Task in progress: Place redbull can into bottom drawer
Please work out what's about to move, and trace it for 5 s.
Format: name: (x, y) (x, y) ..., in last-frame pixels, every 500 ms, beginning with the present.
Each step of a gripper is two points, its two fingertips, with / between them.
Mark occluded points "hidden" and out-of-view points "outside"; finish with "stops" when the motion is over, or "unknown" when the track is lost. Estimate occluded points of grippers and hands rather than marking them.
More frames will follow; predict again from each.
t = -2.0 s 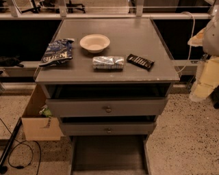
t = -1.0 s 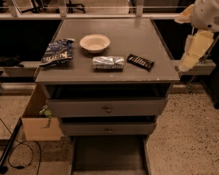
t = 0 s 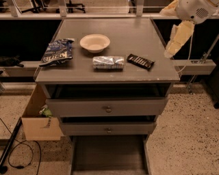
robot gripper with yellow fingers: (167, 56)/(160, 13) (156, 58)/(155, 16) (135, 66)/(138, 27) (124, 69)/(125, 34) (122, 69)/(122, 36) (122, 69)/(121, 38) (120, 71)/(119, 40) (119, 74)/(119, 44) (118, 77)/(119, 49) (116, 75)/(117, 53) (114, 71)/(116, 59)

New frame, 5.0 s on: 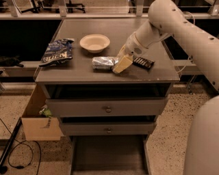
silver redbull can: (108, 64) (108, 63) (108, 63) (111, 63) (118, 62) (122, 72) (125, 81) (120, 97) (122, 116) (121, 118) (124, 128)
robot gripper with yellow fingers: (114, 71)/(116, 59) (114, 70)/(116, 58) (114, 70)/(116, 58) (118, 70)/(119, 58) (126, 71)/(128, 56) (129, 81)/(131, 65) (132, 91)/(134, 75) (126, 109)/(130, 92) (127, 129)/(131, 112) (125, 131)/(130, 114) (127, 141)/(132, 125)

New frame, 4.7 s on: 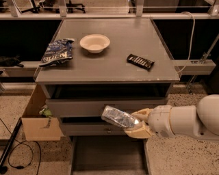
silver redbull can: (121, 119) (125, 133) (131, 141) (131, 140) (131, 140) (128, 140) (124, 143) (122, 147) (120, 148) stops
robot gripper with yellow fingers: (125, 132)/(130, 115) (128, 146)/(133, 130) (133, 153)/(138, 139) (133, 152)/(138, 138) (134, 150)/(138, 136) (131, 150)/(135, 137) (126, 152)/(131, 140) (124, 156)/(129, 145) (122, 156)/(127, 147) (121, 156)/(125, 146) (121, 156)/(125, 146)

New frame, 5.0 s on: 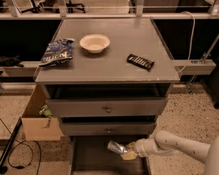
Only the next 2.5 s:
silver redbull can: (118, 148) (117, 149) (116, 151) (115, 154) stops
robot gripper with yellow fingers: (121, 156)/(125, 146) (119, 157)/(123, 147) (118, 158)/(123, 149) (118, 160)/(123, 152) stops

